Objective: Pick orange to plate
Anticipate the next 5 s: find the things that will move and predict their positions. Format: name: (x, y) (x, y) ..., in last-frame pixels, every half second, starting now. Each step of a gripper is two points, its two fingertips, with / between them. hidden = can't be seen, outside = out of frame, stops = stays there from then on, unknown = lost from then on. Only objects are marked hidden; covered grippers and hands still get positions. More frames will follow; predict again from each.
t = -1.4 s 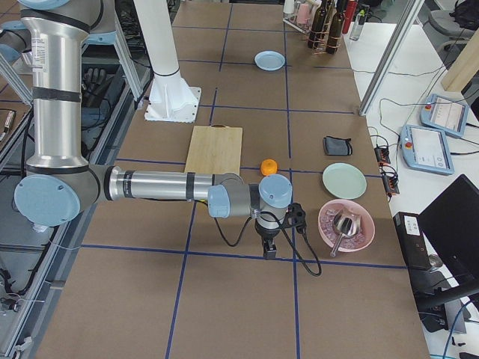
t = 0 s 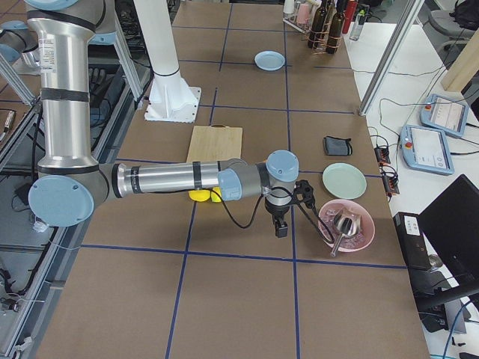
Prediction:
light blue plate: (269, 61) (269, 61) (269, 61) (269, 61) (269, 61) (269, 61) (269, 61) (270, 61) (273, 61) (280, 74) (282, 87)
robot's left gripper: outside outside outside (277, 4)/(272, 9) (271, 23)/(270, 28) (268, 44)/(269, 46) (268, 53)/(270, 55) (269, 55)/(269, 56) (270, 55)/(270, 55) (280, 63)/(280, 63) (277, 84)/(277, 84)
robot's right gripper: (271, 211)/(278, 234) (270, 210)/(279, 232) (267, 212)/(277, 235) (266, 213)/(276, 235) (264, 214)/(274, 237) (262, 215)/(272, 238) stops

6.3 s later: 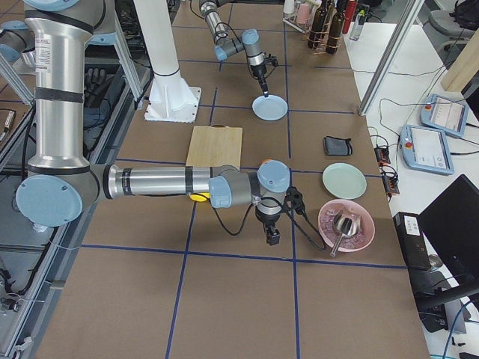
orange: (269, 168) hidden hidden (269, 168) (269, 168) (269, 168) (269, 168) (269, 168) (269, 168) (269, 168) (269, 157)
robot's left gripper: (265, 96)/(266, 98) (268, 80)/(270, 86) (279, 46)/(277, 54) (280, 16)/(281, 22) outside/(273, 3) outside stops
robot's right gripper: (261, 218)/(269, 241) (262, 216)/(271, 239) (267, 205)/(277, 226) (277, 184)/(290, 203) (283, 167)/(296, 185) (283, 143)/(293, 160) (276, 141)/(284, 155) (273, 150)/(280, 164) (269, 157)/(276, 171) (265, 161)/(272, 174) (265, 162)/(271, 175)

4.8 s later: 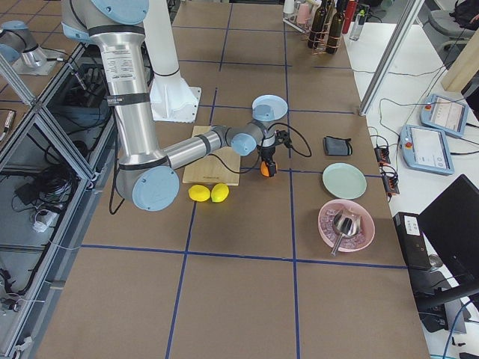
orange: (269, 168) (270, 144) (271, 121) (272, 97) (272, 100) (271, 103) stops
robot's right gripper: (264, 162)/(271, 176) (267, 156)/(273, 167) (273, 123)/(277, 133) (270, 95)/(273, 105) (270, 95)/(271, 104) (270, 102)/(271, 109) (268, 102)/(270, 110) (270, 97)/(272, 107) (287, 89)/(291, 100) (301, 113)/(311, 126) (301, 164)/(313, 181)

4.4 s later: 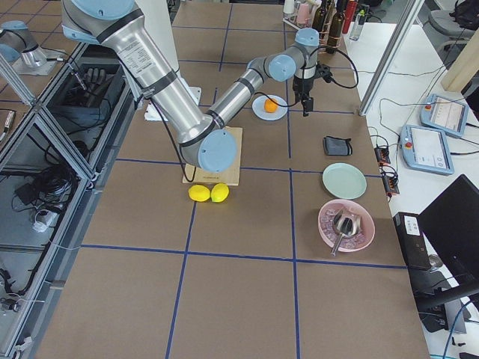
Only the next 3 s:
robot's right gripper: (298, 104)/(306, 117) (305, 149)/(316, 165) (286, 204)/(296, 226) (265, 227)/(272, 252) stops

